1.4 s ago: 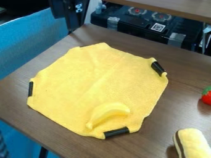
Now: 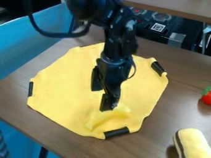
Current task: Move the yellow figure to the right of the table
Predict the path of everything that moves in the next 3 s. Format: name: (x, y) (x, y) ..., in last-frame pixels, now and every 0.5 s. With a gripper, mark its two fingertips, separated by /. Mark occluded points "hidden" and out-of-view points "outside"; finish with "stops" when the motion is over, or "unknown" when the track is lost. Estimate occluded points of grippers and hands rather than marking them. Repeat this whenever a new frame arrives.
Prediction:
yellow toy banana: (107, 113) (107, 113) (107, 113) (118, 94) (156, 94) (183, 102) (187, 108)
black robot gripper: (95, 90)/(104, 111) (97, 98)/(104, 117) (99, 105)/(105, 123) (112, 86)/(117, 104) (146, 87)/(154, 104) (173, 95)/(183, 112) (177, 99)/(190, 119)

